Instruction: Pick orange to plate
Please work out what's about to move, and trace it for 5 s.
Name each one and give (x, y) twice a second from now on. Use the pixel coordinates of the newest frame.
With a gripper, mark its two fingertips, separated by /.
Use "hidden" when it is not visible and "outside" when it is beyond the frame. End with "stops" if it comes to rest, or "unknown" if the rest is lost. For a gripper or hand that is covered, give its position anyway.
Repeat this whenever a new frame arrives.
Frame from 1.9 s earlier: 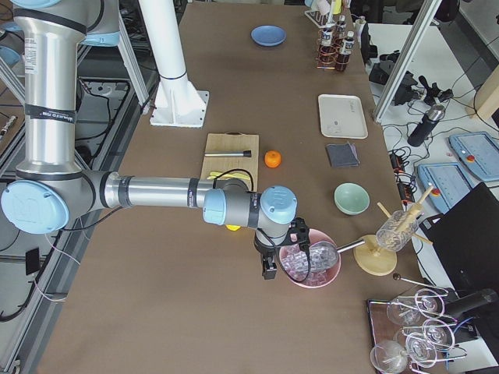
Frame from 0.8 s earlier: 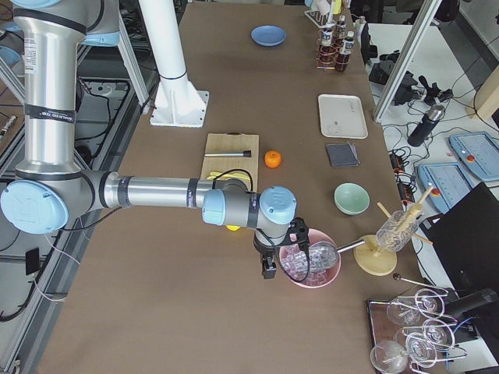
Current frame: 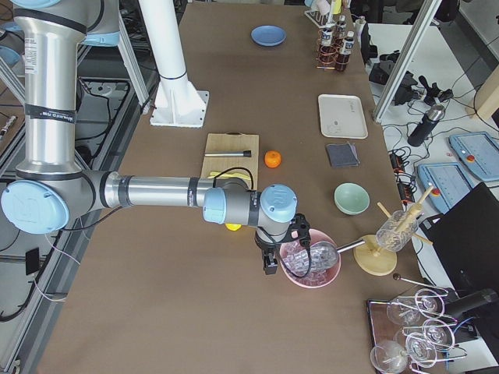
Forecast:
blue plate: (268, 35) (268, 35) (268, 35) (268, 35) (269, 35) (274, 38) (274, 52) (272, 70) (265, 86) (257, 102) (256, 105)
robot's left gripper: outside/(272, 1) (276, 8)/(275, 13) (275, 19)/(274, 25) (272, 26)/(270, 31) (270, 30)/(270, 31) (273, 31)/(272, 31) (278, 38)/(278, 39) (268, 63)/(268, 63) (256, 85)/(256, 85) (253, 92)/(253, 92) (252, 93)/(253, 93)
robot's right gripper: (262, 240)/(267, 267) (264, 230)/(270, 257) (265, 220)/(273, 246) (266, 216)/(274, 241) (266, 214)/(274, 239) (267, 208)/(276, 233) (280, 173)/(286, 195) (280, 148)/(283, 166) (274, 142)/(277, 159) stops

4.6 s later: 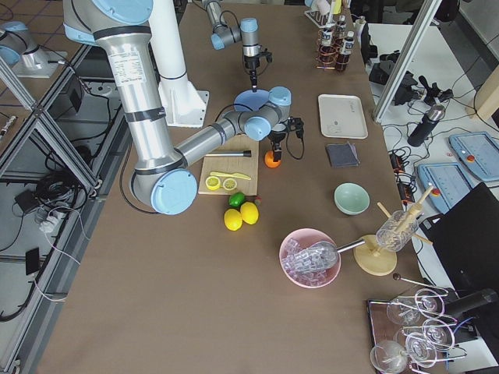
orange: (272, 159) (272, 159) (272, 159) (273, 157) (275, 151) (278, 144) (269, 126) (258, 106) (255, 106) stops
robot's left gripper: (253, 93)/(253, 93) (252, 93)/(253, 93) (252, 93)/(252, 93) (252, 93)/(252, 93) (253, 91)/(253, 94) (256, 85)/(258, 89) (263, 71)/(263, 77) (268, 61)/(268, 66) stops
robot's right gripper: (273, 145)/(275, 161) (272, 145)/(274, 161) (271, 148)/(274, 163) (271, 151)/(273, 166) (271, 152)/(273, 164) (275, 141)/(277, 153) (273, 118)/(275, 130) (257, 99)/(257, 110) (252, 98)/(252, 109) stops

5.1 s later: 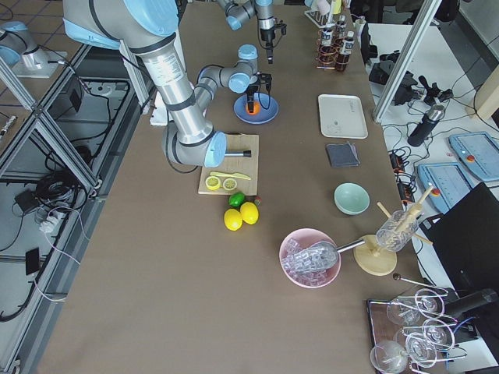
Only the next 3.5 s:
long reacher tool: hidden hidden hidden hidden hidden hidden (473, 105) (413, 110)
robot's left gripper: (270, 59)/(269, 65) (272, 53)/(271, 59) (273, 29)/(272, 35) (268, 9)/(267, 15) outside/(267, 5) outside outside outside
robot's right gripper: (251, 99)/(251, 112) (263, 106)/(263, 120) (278, 151)/(282, 168) (271, 208)/(278, 231) (263, 240)/(269, 266) (262, 246)/(269, 273) stops

